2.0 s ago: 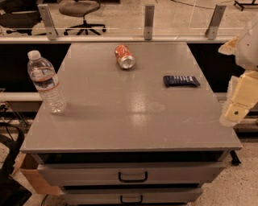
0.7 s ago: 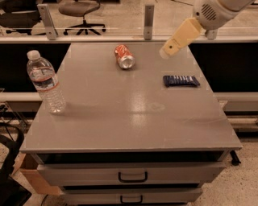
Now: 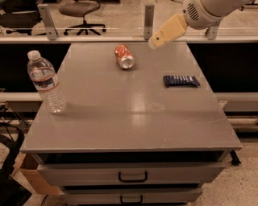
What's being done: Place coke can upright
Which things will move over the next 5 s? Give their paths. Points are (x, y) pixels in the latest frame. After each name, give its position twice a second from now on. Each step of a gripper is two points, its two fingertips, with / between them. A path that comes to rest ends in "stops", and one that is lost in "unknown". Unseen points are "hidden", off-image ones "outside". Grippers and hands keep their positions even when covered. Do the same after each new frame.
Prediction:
robot gripper: (151, 45)/(189, 18) (146, 44)/(184, 18) (132, 42)/(173, 20) (122, 41)/(165, 22) (117, 41)/(162, 24) (115, 43)/(159, 28) (112, 45)/(154, 32) (109, 49)/(150, 36) (104, 54)/(145, 43) (105, 56)/(144, 46) (105, 59)/(142, 49)

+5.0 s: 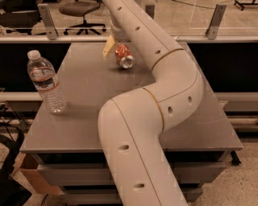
red coke can: (125, 57) (125, 57) (125, 57) (125, 57) (125, 57) (125, 57) (120, 57) (119, 56) (119, 56) (119, 56) (123, 50)
robot gripper: (105, 59)/(142, 49) (103, 60)/(141, 50) (103, 63)/(141, 53) (103, 64)/(141, 54) (101, 62)/(141, 54) (102, 61)/(139, 54) (110, 63)/(129, 59) (109, 64)/(128, 58) (108, 64)/(128, 58) (108, 64)/(128, 58) (113, 59)/(132, 53)

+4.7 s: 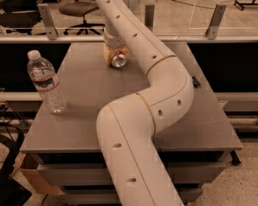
red coke can: (119, 56) (125, 48) (132, 44) (140, 44) (150, 47) (154, 47) (158, 47) (164, 37) (167, 32) (163, 31) (157, 31)
robot gripper: (108, 64)/(128, 58) (116, 56)/(134, 50) (123, 53)/(142, 47) (131, 53)/(150, 47) (140, 56)/(162, 49) (144, 56)/(163, 47) (147, 55)/(164, 45) (153, 43)/(169, 36) (156, 39)/(173, 32) (152, 40)/(170, 31) (147, 41)/(165, 30)

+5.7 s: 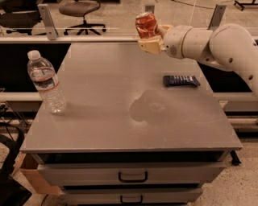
red coke can: (149, 31) (145, 37) (142, 43) (141, 44) (141, 44) (140, 45) (137, 48) (135, 51) (135, 54) (132, 56) (131, 57)
robot gripper: (139, 43)/(158, 29) (135, 48)/(155, 36) (131, 54)/(152, 43) (130, 54)/(151, 43) (130, 54)/(151, 43) (129, 55)/(149, 44) (126, 57)/(146, 47) (124, 60)/(144, 50) (124, 63)/(144, 54) (122, 64)/(141, 56) (121, 65)/(140, 56)

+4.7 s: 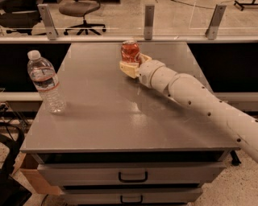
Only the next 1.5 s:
red coke can: (131, 57) (131, 58) (133, 61) (135, 62)
robot gripper: (121, 65)/(140, 56) (122, 66)/(141, 57) (123, 69)/(143, 60) (124, 70)/(144, 61)

